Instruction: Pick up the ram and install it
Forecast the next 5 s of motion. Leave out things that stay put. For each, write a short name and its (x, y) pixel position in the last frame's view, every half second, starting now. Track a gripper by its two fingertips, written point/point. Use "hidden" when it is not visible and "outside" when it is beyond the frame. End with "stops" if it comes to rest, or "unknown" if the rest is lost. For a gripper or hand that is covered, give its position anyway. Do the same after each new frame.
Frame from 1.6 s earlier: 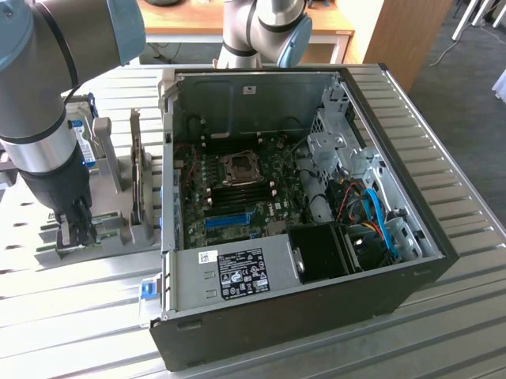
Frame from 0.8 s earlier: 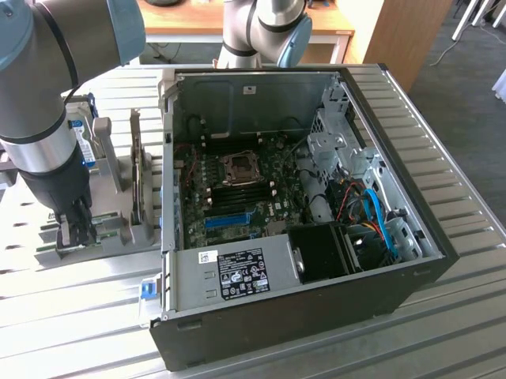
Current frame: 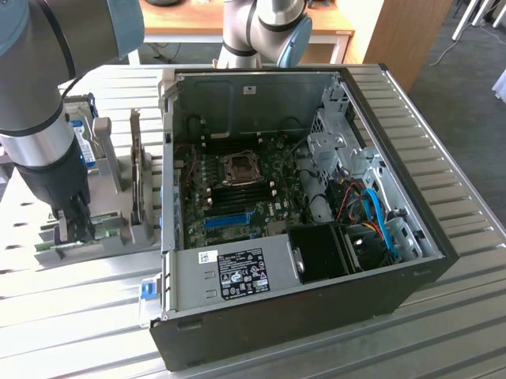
green RAM stick: (77, 241) (75, 238) (72, 234) (69, 228) (66, 222) (62, 215) (58, 209) (54, 202) (51, 198) (50, 196) (49, 194)
black robot gripper: (87, 240)/(86, 236) (85, 237)/(84, 233) (83, 232)/(82, 228) (80, 227)/(79, 223) (76, 220)/(76, 216) (73, 214)/(72, 210) (70, 207)/(69, 203) (66, 200)/(66, 196) (64, 195)/(64, 191) stops

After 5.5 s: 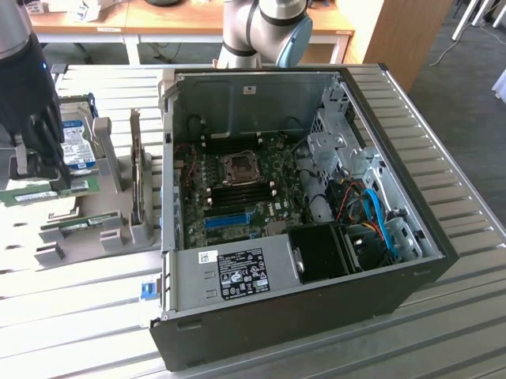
green RAM stick: (47, 191) (45, 188) (43, 184) (40, 180) (38, 176) (36, 172) (34, 168) (32, 165) (30, 162) (28, 159) (27, 157)
black robot gripper: (60, 189)/(60, 185) (58, 185)/(58, 181) (57, 182)/(57, 178) (55, 178)/(55, 174) (53, 174)/(53, 170) (51, 171)/(51, 167) (49, 167)/(49, 163) (48, 163)/(48, 159) (46, 160)/(46, 156) (45, 157)/(45, 153) (43, 155)/(43, 151)

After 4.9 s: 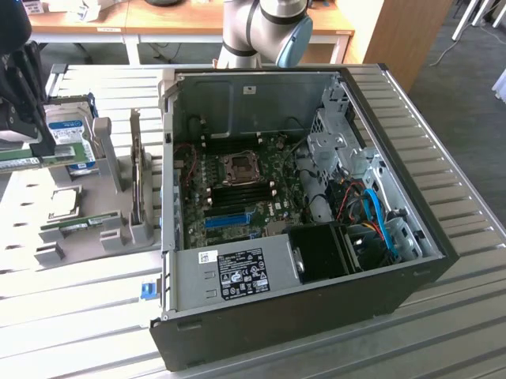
green RAM stick: (27, 157) (27, 157) (28, 156) (31, 156) (35, 156) (41, 156) (45, 156) (46, 155) (45, 153) (43, 150) (41, 145)
black robot gripper: (43, 156)/(43, 152) (43, 155)/(43, 151) (44, 155)/(44, 151) (47, 155)/(47, 151) (51, 154)/(51, 150) (55, 154)/(55, 150) (58, 154)/(58, 150) (60, 152)/(60, 148) (59, 150)/(59, 146) (57, 146)/(57, 142) (55, 142)/(55, 138)

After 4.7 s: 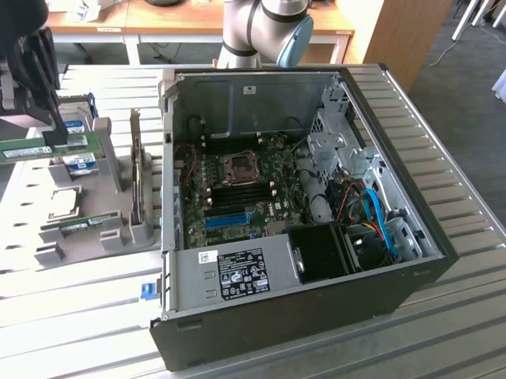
green RAM stick: (42, 148) (40, 143) (39, 141) (39, 141) (44, 141) (49, 141) (55, 141) (62, 140) (70, 139) (78, 138) (86, 138)
black robot gripper: (56, 144)/(56, 141) (54, 140)/(54, 136) (54, 138)/(54, 134) (54, 138)/(54, 134) (59, 138)/(59, 134) (65, 138)/(65, 134) (71, 138)/(71, 134) (78, 137)/(78, 133) (86, 136)/(86, 132) (94, 135)/(94, 131) (101, 135)/(101, 131)

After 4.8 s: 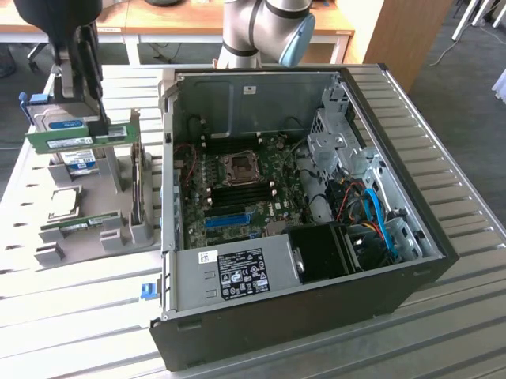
green RAM stick: (83, 138) (90, 138) (97, 137) (104, 137) (111, 136) (119, 136) (127, 135) (135, 135) (145, 134) (154, 133) (163, 132)
black robot gripper: (98, 135)/(98, 131) (105, 134)/(105, 131) (112, 134)/(112, 130) (119, 133)/(119, 129) (127, 133)/(127, 129) (134, 133)/(134, 129) (142, 133)/(142, 129) (150, 132)/(150, 128) (160, 131)/(160, 127) (169, 131)/(169, 127) (179, 130)/(179, 126)

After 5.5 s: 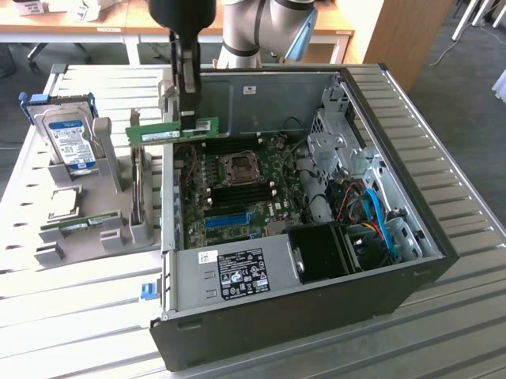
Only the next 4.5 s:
green RAM stick: (172, 132) (181, 131) (190, 131) (198, 131) (207, 130) (215, 130) (223, 129) (229, 129) (235, 129) (241, 129)
black robot gripper: (188, 129)/(188, 125) (197, 128)/(197, 124) (206, 128)/(206, 124) (215, 127)/(215, 123) (224, 127)/(224, 123) (232, 126)/(232, 122) (240, 125)/(240, 121) (246, 125)/(246, 121) (252, 125)/(252, 121) (258, 125)/(258, 121)

